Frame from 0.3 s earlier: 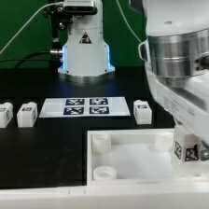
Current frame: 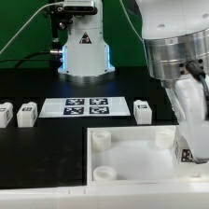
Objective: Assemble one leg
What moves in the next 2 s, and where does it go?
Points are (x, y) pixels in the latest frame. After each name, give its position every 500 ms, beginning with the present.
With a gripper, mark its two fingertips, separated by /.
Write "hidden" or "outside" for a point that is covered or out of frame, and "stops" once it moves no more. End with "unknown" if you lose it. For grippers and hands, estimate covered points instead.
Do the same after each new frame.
gripper: (195, 146)/(200, 156) (197, 145)/(197, 158) (199, 134)/(202, 157) (199, 120)/(207, 140) (199, 120)/(207, 140)

